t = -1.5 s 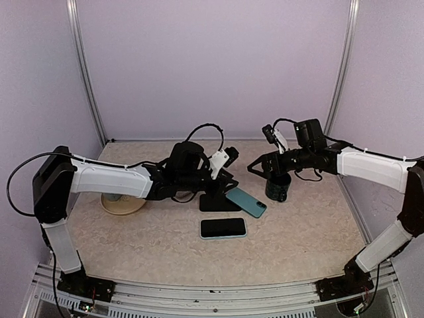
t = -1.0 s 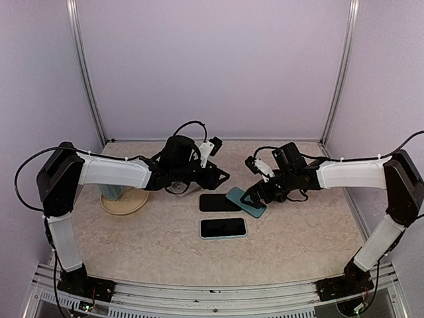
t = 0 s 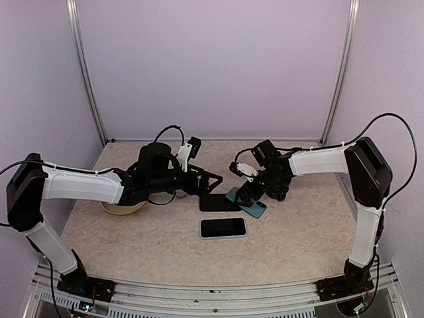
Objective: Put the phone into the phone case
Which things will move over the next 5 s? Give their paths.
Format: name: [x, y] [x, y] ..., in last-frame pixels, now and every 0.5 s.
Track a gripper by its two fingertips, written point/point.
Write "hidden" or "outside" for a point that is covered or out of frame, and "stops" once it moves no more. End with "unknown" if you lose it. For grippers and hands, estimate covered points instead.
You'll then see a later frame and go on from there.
teal phone with black screen: [246, 202] [246, 202] [246, 202] [247, 202] [246, 193] [245, 181] [243, 170] [241, 169] [238, 170] [229, 173] [219, 177]
robot's left gripper: [203, 171]/[222, 180] [200, 172]/[219, 181] [200, 172]/[219, 180] [199, 175]/[218, 183] [197, 178]/[216, 185] [197, 179]/[217, 186] [213, 178]/[235, 184] [225, 180]/[243, 184] [236, 179]/[238, 180] [232, 181]/[234, 182] [215, 187]/[217, 188]
robot's right gripper: [236, 203]/[250, 188] [234, 204]/[248, 189] [234, 205]/[247, 190] [234, 204]/[245, 192] [234, 200]/[244, 190] [233, 171]/[246, 163] [233, 159]/[247, 157] [228, 157]/[243, 156] [227, 158]/[243, 156] [225, 156]/[247, 154] [226, 151]/[244, 153]

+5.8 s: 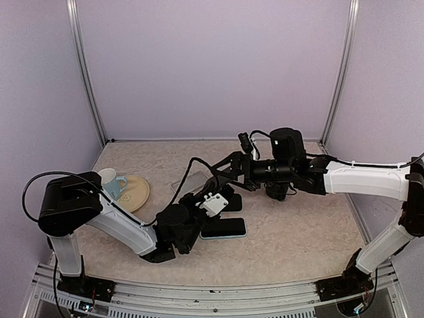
teal phone with black screen: [211, 189] [214, 190] [218, 186] [221, 183] [237, 171] [249, 162] [259, 156] stops
clear phone case: [190, 184] [190, 184] [190, 184] [190, 184] [190, 184] [190, 184] [190, 184] [190, 184] [192, 184] [199, 185] [200, 185]
robot's left gripper: [212, 184]/[214, 185] [211, 190]/[212, 191] [209, 189]/[210, 190] [202, 180]/[216, 196] [183, 162]/[212, 179] [176, 149]/[205, 154] [163, 169]/[184, 159] [168, 190]/[185, 178] [175, 193]/[185, 186] [180, 192]/[181, 191] [180, 191]/[181, 191]
robot's right gripper: [213, 169]/[227, 179] [217, 177]/[226, 186] [221, 183]/[224, 186] [224, 182]/[224, 183] [243, 166]/[244, 167] [254, 159]/[256, 160] [259, 154]/[261, 155] stops

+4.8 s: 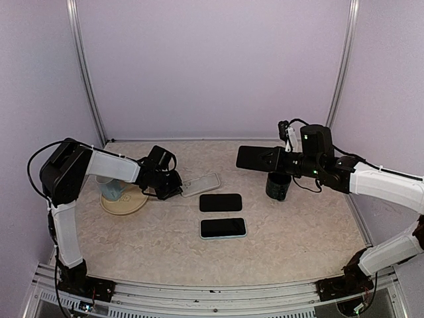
teal phone with black screen: [260, 159] [255, 162] [246, 168] [247, 163] [249, 161] [250, 162] [250, 162] [242, 165] [222, 182] [206, 198] [197, 208]
clear phone case: [200, 185] [199, 186] [195, 186] [195, 186] [195, 186] [192, 186] [189, 179] [188, 178] [176, 209] [173, 227] [173, 231]
robot's left gripper: [180, 191]/[181, 191] [178, 190]/[178, 190] [172, 182]/[172, 182] [173, 182]/[179, 180] [172, 188]/[178, 186] [173, 188]/[174, 188] [169, 182]/[169, 182] [168, 181]/[168, 181] [152, 206]/[153, 206] [151, 228]/[152, 228] [147, 225]/[157, 223]
robot's right gripper: [260, 157]/[261, 157] [257, 159]/[259, 160] [245, 167]/[246, 167] [243, 165]/[244, 166] [248, 160]/[249, 160] [249, 161]/[251, 161] [249, 161]/[251, 161] [243, 163]/[244, 163] [224, 179]/[226, 180] [207, 198]/[208, 198] [199, 206]/[200, 206]

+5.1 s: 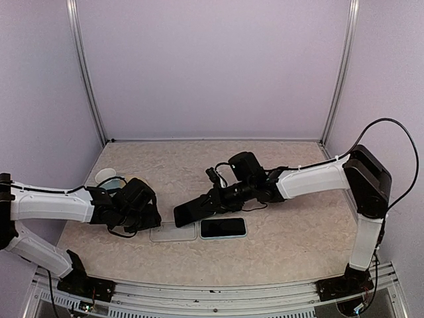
teal phone with black screen: [195, 210] [188, 216] [183, 219] [182, 222] [180, 224] [178, 225] [177, 225] stops
robot's left gripper: [144, 223]/[160, 218] [135, 227]/[156, 215] [142, 224]/[160, 211] [145, 229]/[164, 216] [150, 231]/[168, 217] [151, 231]/[169, 218] [151, 232]/[168, 218] [153, 232]/[170, 219] [154, 231]/[172, 218] [153, 231]/[171, 219] [148, 234]/[166, 221]
robot's right gripper: [197, 208]/[198, 209] [189, 214]/[190, 215] [185, 217]/[186, 218] [184, 220]/[185, 220] [182, 222]/[183, 223] [181, 223]/[182, 224] [180, 223]/[181, 224] [179, 223]/[179, 224] stops

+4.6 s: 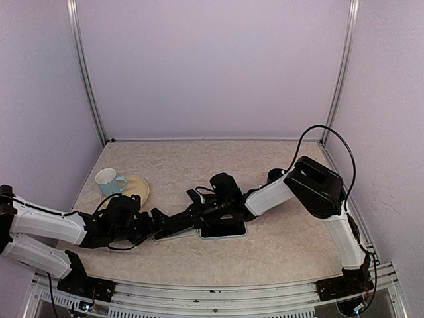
teal phone with black screen: [175, 224] [173, 224] [173, 225] [174, 223] [179, 211] [184, 198] [197, 183] [204, 177] [205, 180] stops
clear phone case: [175, 229] [173, 229] [173, 230] [174, 228] [179, 216] [184, 202] [197, 186] [204, 180] [205, 182] stops
robot's left gripper: [152, 231]/[170, 219] [147, 233]/[165, 220] [151, 231]/[167, 218] [155, 229]/[165, 220] [159, 221]/[166, 214] [171, 203]/[177, 198] [189, 186]/[192, 183] [198, 181]/[199, 179] stops
robot's right gripper: [177, 223]/[178, 224] [175, 222]/[176, 223] [175, 222]/[176, 223] [176, 222]/[177, 223] [177, 215]/[177, 216] [188, 197]/[188, 198] [202, 181]/[202, 181] [208, 176]/[209, 177] [208, 178]/[209, 181] [210, 175]/[212, 178] [220, 171]/[223, 174]

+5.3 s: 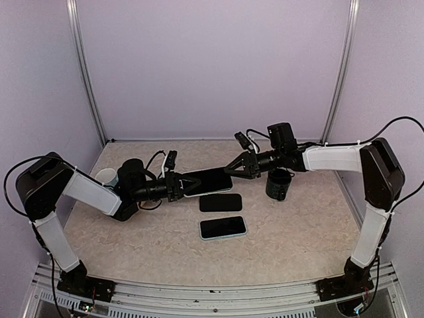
teal phone with black screen: [208, 181] [210, 179] [214, 180] [217, 184] [218, 186] [219, 189] [219, 190] [215, 194] [215, 194] [211, 190] [209, 187]
clear phone case: [208, 182] [210, 180] [214, 180] [217, 184] [218, 186] [219, 189] [219, 190] [215, 194] [215, 194] [211, 190] [209, 187]
robot's left gripper: [200, 183]/[200, 182] [202, 180]/[202, 180] [205, 181]/[204, 180] [209, 184]/[209, 184] [210, 187]/[209, 187] [210, 188]/[209, 188] [210, 189]/[210, 188] [210, 187]/[210, 186] [210, 186]/[210, 186] [204, 182]/[204, 182] [203, 180]/[203, 180]
robot's right gripper: [226, 170]/[229, 173] [239, 174]/[240, 176] [246, 172]/[244, 174] [247, 171]/[244, 173] [247, 176]/[243, 177] [248, 178]/[243, 179] [242, 180]/[241, 181] [238, 184]/[237, 184] [237, 182]/[236, 184] [239, 187]/[238, 189] [234, 193]/[233, 194]

